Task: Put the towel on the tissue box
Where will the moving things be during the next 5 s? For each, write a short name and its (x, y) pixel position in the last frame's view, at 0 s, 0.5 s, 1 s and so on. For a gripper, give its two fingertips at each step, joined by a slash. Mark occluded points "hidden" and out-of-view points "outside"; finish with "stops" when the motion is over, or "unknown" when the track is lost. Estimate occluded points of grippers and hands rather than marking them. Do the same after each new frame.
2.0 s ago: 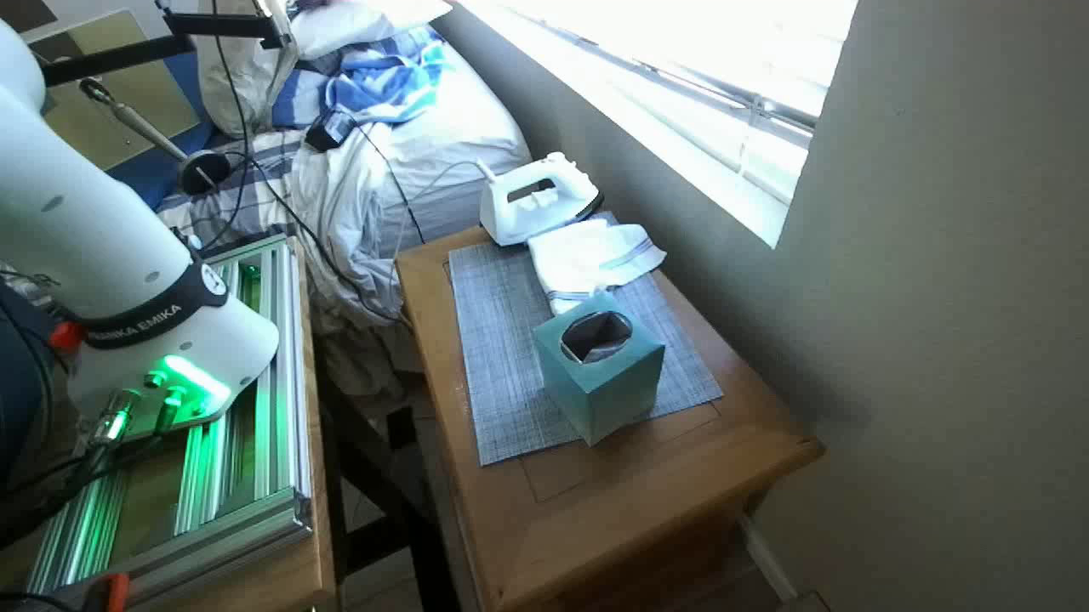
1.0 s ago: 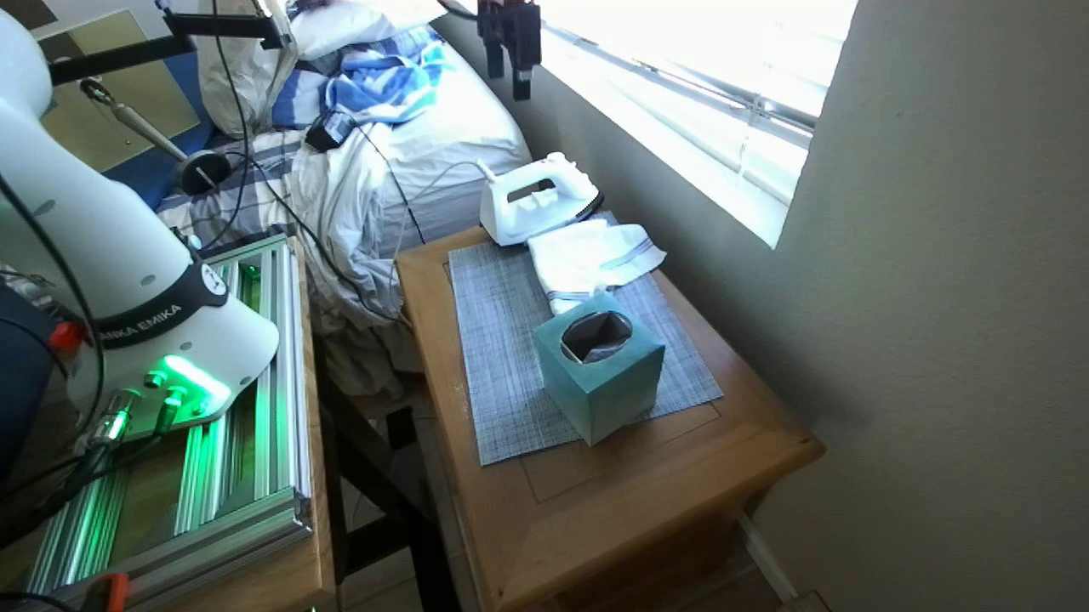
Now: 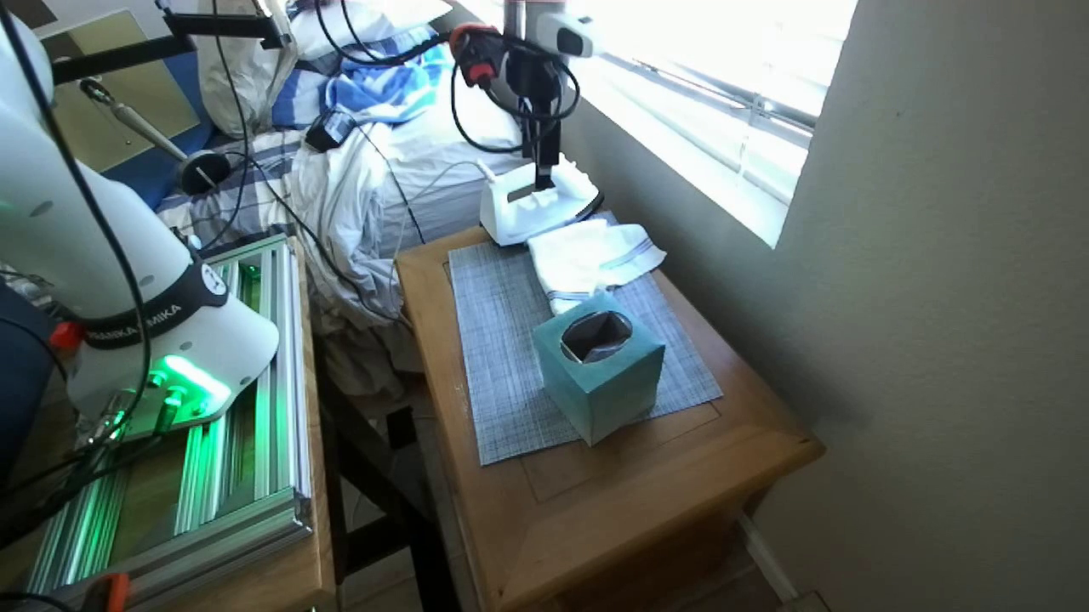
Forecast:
white striped towel: (590, 260) (590, 260) (590, 260) (590, 260) (590, 260) (590, 259) (590, 257) (588, 249) (587, 233) (560, 170) (555, 114)
gripper: (543, 187)/(530, 159) (549, 241)/(547, 210) (545, 234)/(540, 202) (572, 237)/(564, 204) (589, 241)/(578, 209) (597, 254)/(587, 223) (594, 251)/(587, 233) (596, 236)/(594, 232) (596, 209)/(594, 204) (570, 137)/(568, 131) (571, 70)/(568, 64)

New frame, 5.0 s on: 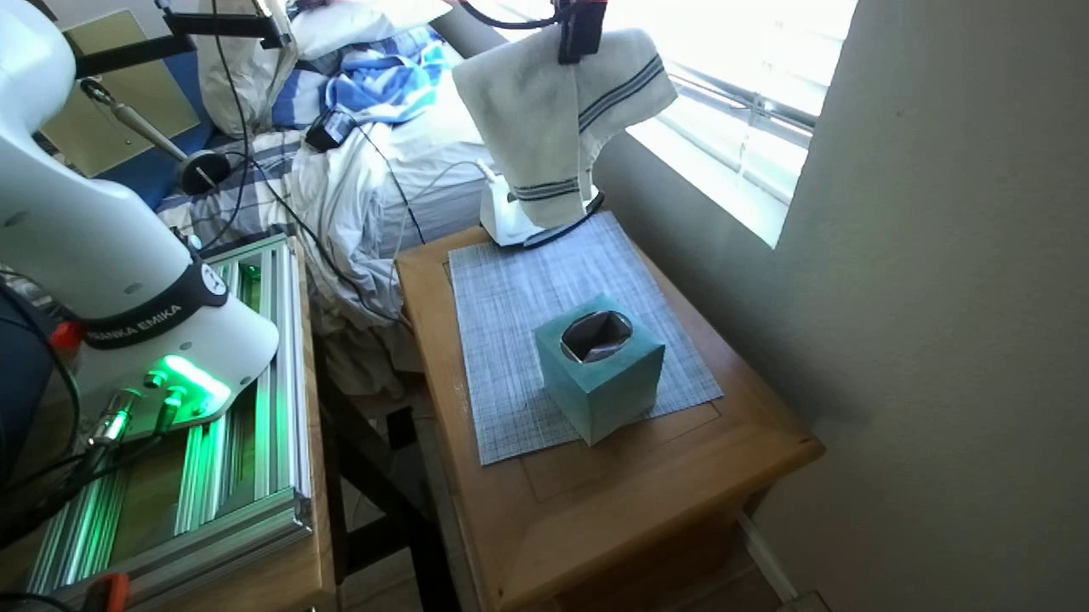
white striped towel: (555, 114) (581, 163) (587, 253) (600, 290) (601, 313) (557, 340) (549, 334) (574, 325) (578, 320) (581, 314) (593, 294)
teal tissue box: (597, 365) (597, 365) (597, 365) (597, 365) (597, 365) (597, 365) (599, 365) (612, 362) (624, 361) (636, 361) (638, 360)
gripper: (571, 70)/(568, 64) (596, 123)/(595, 116) (603, 227)/(604, 219) (618, 256)/(620, 247) (621, 276)/(624, 267) (558, 307)/(561, 299) (562, 302)/(563, 295) (577, 296)/(580, 289) (605, 291)/(608, 284) (594, 285)/(597, 279) (599, 257)/(602, 250)

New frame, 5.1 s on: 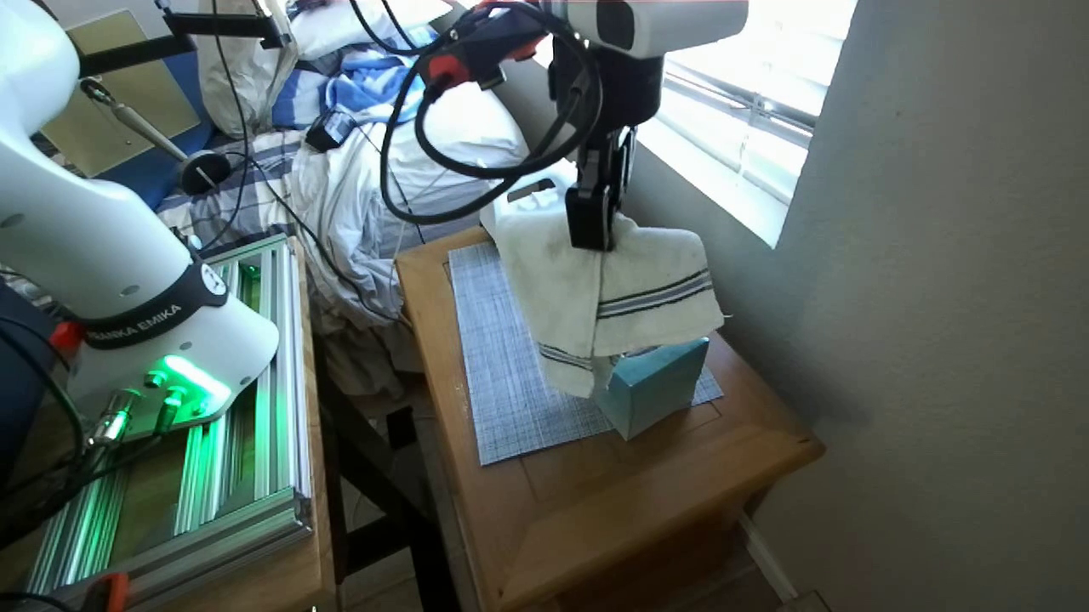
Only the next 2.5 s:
white striped towel: (597, 287) (614, 312) (620, 331) (621, 332) (613, 343) (614, 340)
gripper: (602, 256)/(605, 249) (619, 274)/(622, 268) (636, 305)/(640, 300) (635, 311)/(654, 291) (631, 310)/(675, 266) (659, 252)/(706, 193)

